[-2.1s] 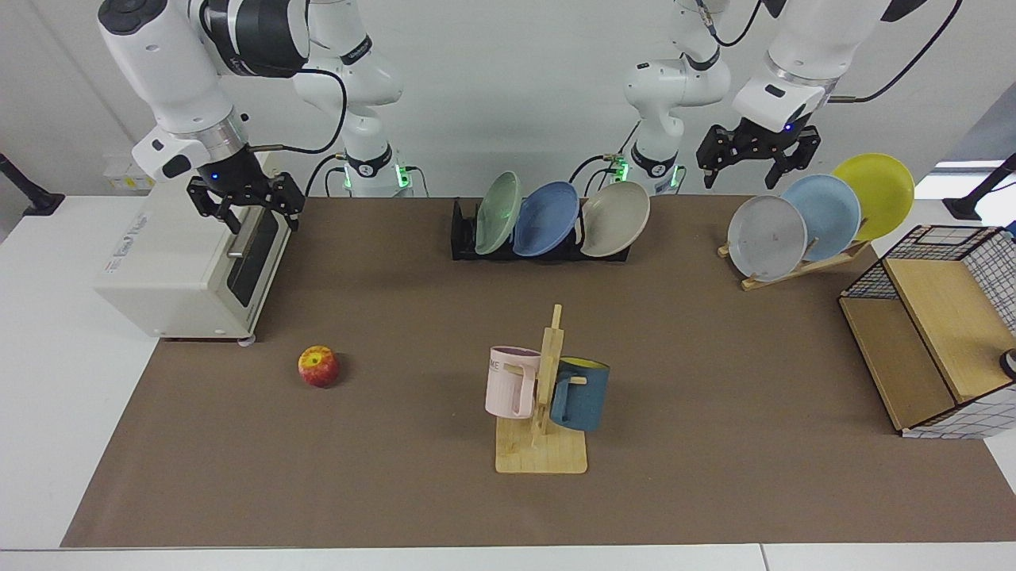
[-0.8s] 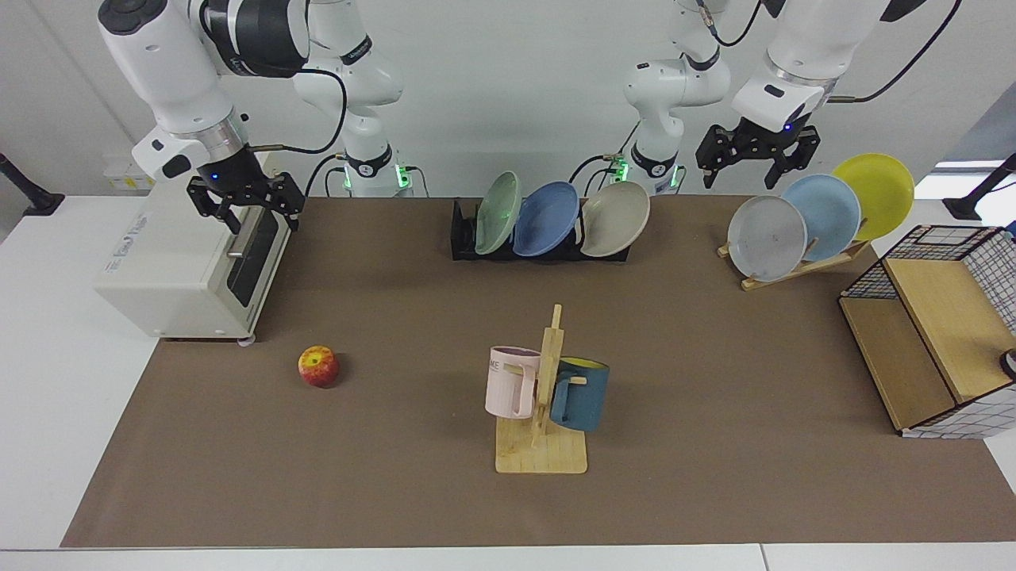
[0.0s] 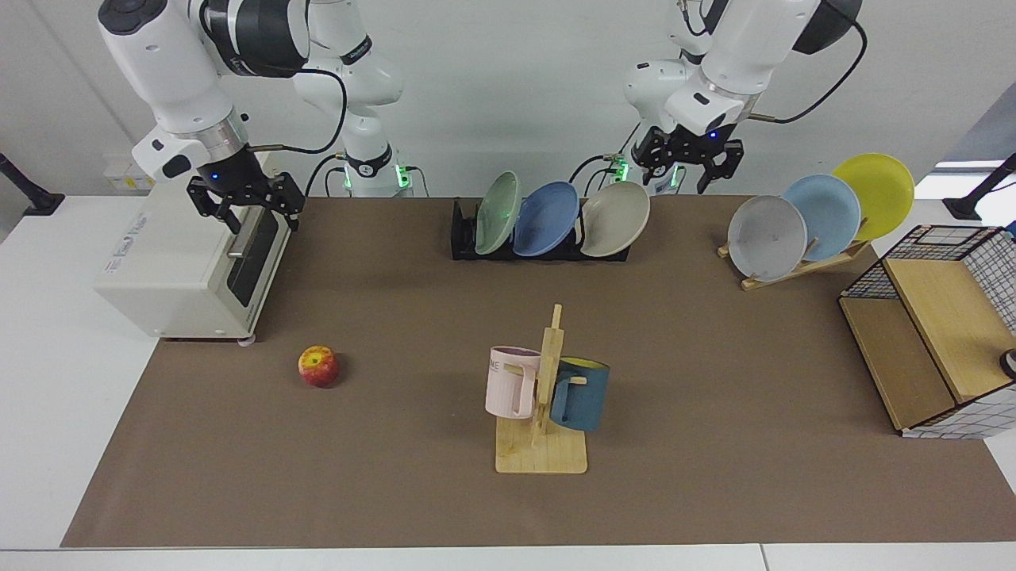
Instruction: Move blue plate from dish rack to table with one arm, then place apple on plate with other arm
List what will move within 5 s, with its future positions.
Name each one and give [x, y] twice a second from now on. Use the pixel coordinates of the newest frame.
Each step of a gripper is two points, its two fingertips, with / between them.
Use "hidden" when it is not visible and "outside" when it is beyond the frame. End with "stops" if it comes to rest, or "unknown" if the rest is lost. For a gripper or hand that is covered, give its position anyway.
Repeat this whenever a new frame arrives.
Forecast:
blue plate: [546, 219] [546, 219] [546, 219] [546, 219] [554, 214] [561, 211] [590, 237] [568, 296] [548, 309] [512, 313] [516, 314]
left gripper: [235, 232]/[295, 228] [235, 232]/[295, 228] [235, 232]/[295, 228] [235, 232]/[295, 228] [235, 232]/[295, 228] [235, 232]/[295, 228] [235, 232]/[295, 228] [236, 242]/[295, 240] [256, 292]/[312, 289] [283, 356]/[334, 353] [287, 360]/[336, 358]
right gripper: [645, 186]/[700, 192] [578, 210]/[624, 218] [551, 219]/[592, 228] [556, 220]/[579, 226] [570, 210]/[579, 213] [579, 205]/[588, 208] [611, 229]/[617, 232] [590, 290]/[595, 294] [573, 303]/[579, 308] [549, 300]/[560, 308] [555, 295]/[573, 302]

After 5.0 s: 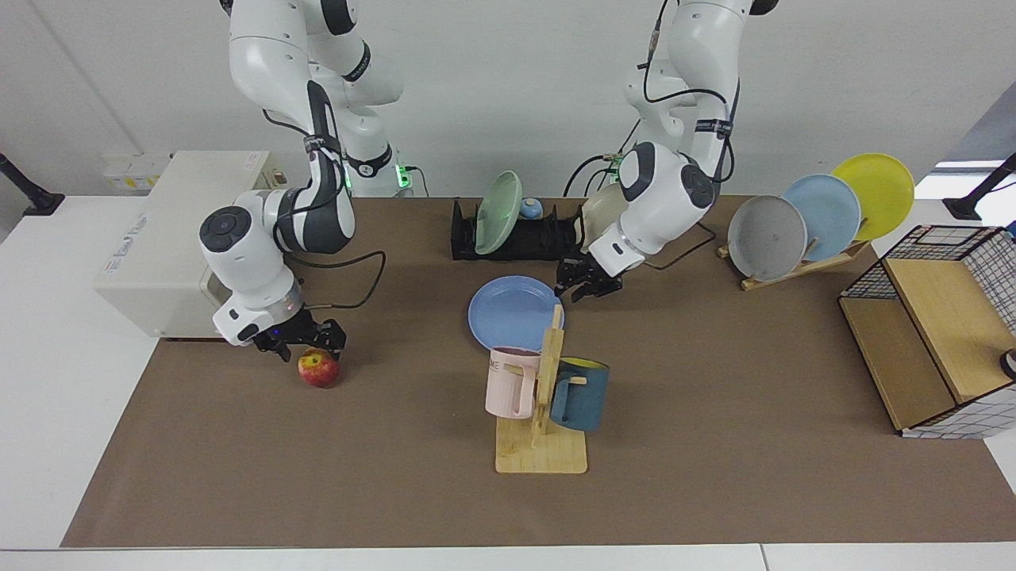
red apple: [317, 366] [317, 366] [313, 368] [314, 366] [412, 299] [510, 286] [527, 298] [521, 301] stops
left gripper: [287, 360]/[336, 358] [295, 370]/[341, 368] [294, 370]/[336, 371] [293, 368]/[338, 369] [391, 301]/[434, 302] [490, 287]/[530, 287] [508, 300]/[546, 299] [502, 305]/[540, 303] [497, 305]/[535, 303] [493, 308]/[539, 306] [437, 305]/[489, 302]
right gripper: [556, 295]/[573, 301] [671, 228]/[724, 234] [711, 206]/[776, 208] [711, 211]/[778, 214] [714, 202]/[777, 206] [723, 197]/[787, 199] stops

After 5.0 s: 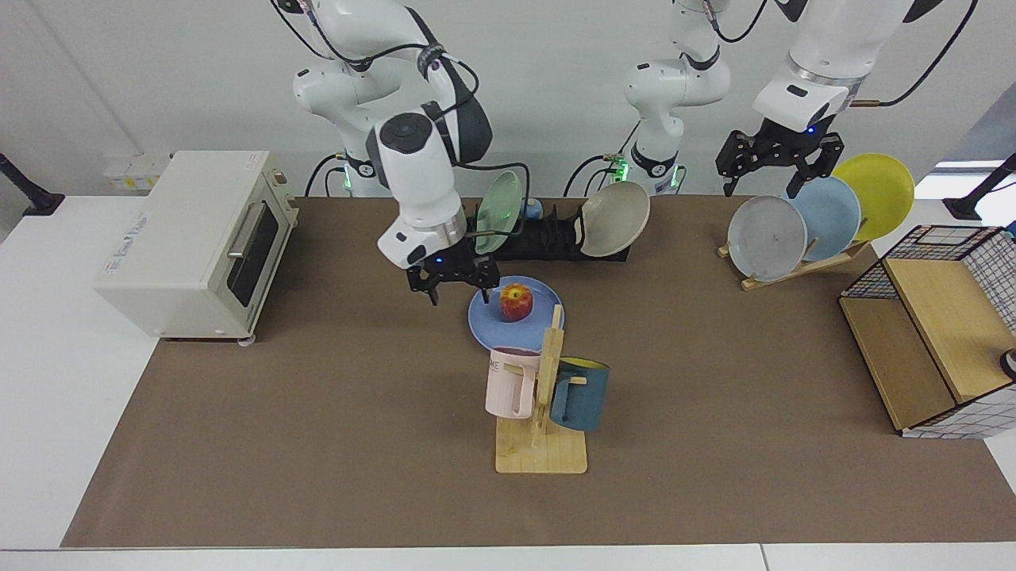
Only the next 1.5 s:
left gripper: [435, 305]/[487, 301] [288, 275]/[346, 264] [266, 244]/[325, 238] [262, 238]/[321, 236]

